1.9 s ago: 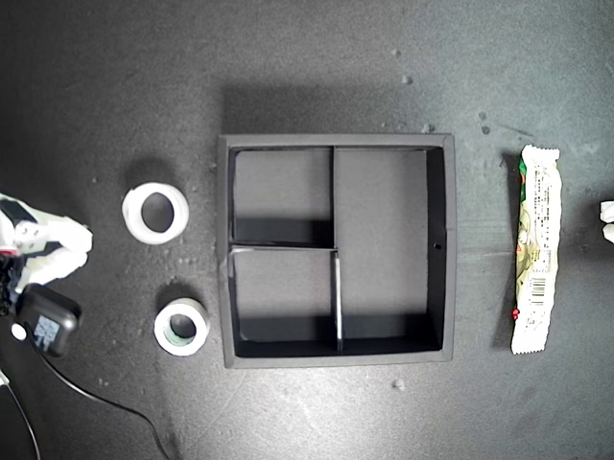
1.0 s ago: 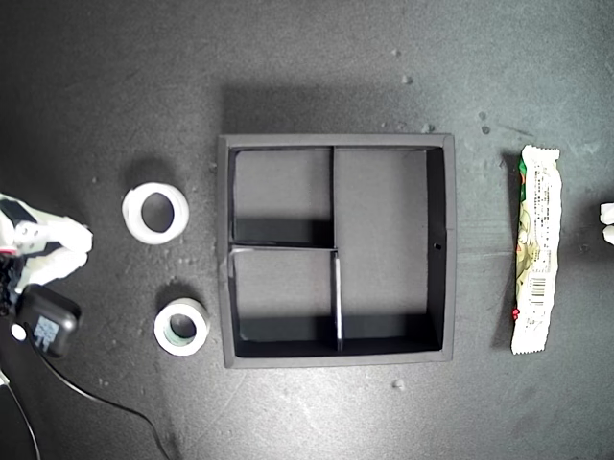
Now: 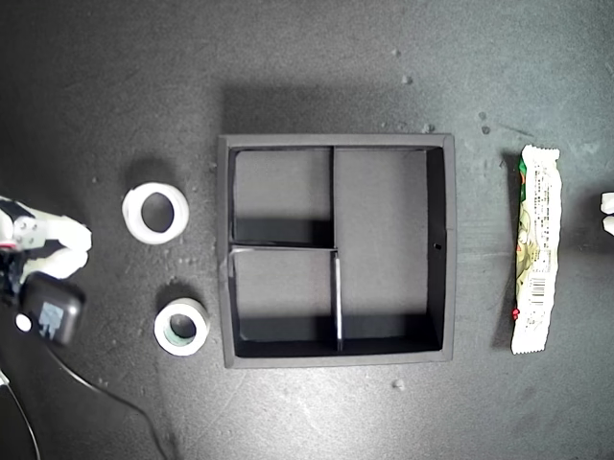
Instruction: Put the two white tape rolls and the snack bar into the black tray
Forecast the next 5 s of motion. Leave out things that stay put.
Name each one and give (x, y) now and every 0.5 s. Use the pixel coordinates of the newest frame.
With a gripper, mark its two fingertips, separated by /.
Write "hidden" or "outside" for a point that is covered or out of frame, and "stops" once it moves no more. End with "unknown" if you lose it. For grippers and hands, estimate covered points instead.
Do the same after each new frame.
larger white tape roll: (155, 213) (155, 213) (155, 213) (155, 213) (155, 213) (155, 213) (153, 210) (139, 208) (152, 216) (229, 217) (265, 209)
wrapped snack bar: (536, 249) (536, 249) (536, 249) (536, 249) (536, 249) (536, 249) (536, 249) (536, 249) (538, 250) (530, 305) (432, 325)
left gripper: (90, 238)/(85, 256) (117, 256)/(111, 274) (120, 285)/(113, 304) (125, 240)/(115, 271) (146, 233)/(121, 268) (160, 227)/(130, 263) (161, 205)/(135, 241) (149, 213)/(134, 232) (160, 224)/(145, 244) (243, 227)/(226, 248) (281, 219)/(263, 240)
right gripper: (602, 203)/(604, 223) (588, 194)/(590, 218) (592, 179)/(592, 195) (580, 172)/(578, 187) (603, 175)/(598, 214) (582, 215)/(590, 249) (525, 256)/(563, 271) (514, 252)/(566, 265) (507, 252)/(555, 263) (497, 313)/(543, 316) (401, 341)/(448, 338)

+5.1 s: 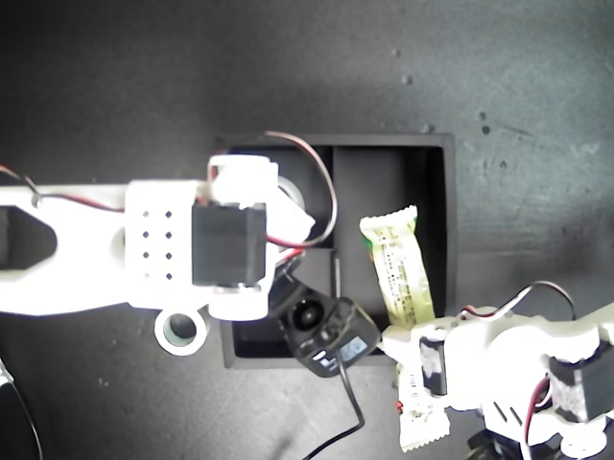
smaller white tape roll: (182, 327) (182, 327) (182, 327) (182, 327) (182, 327) (180, 320) (178, 325) (214, 321) (276, 306) (284, 305) (279, 309)
wrapped snack bar: (408, 327) (394, 310) (392, 294) (390, 278) (388, 262) stops
left gripper: (286, 217)/(269, 238) (296, 210)/(268, 240) (260, 253)/(232, 280) (225, 296)/(195, 321) (190, 339)/(159, 362) (184, 330)/(163, 345) (185, 334)/(166, 349) (223, 326)/(202, 345) (285, 303)/(262, 327) (242, 279)/(224, 304) (172, 256)/(161, 279)
right gripper: (378, 345)/(425, 341) (365, 335)/(419, 332) outside outside outside (588, 218)/(590, 233) (593, 211)/(595, 226) (599, 212)/(600, 227) (602, 222)/(604, 238) stops

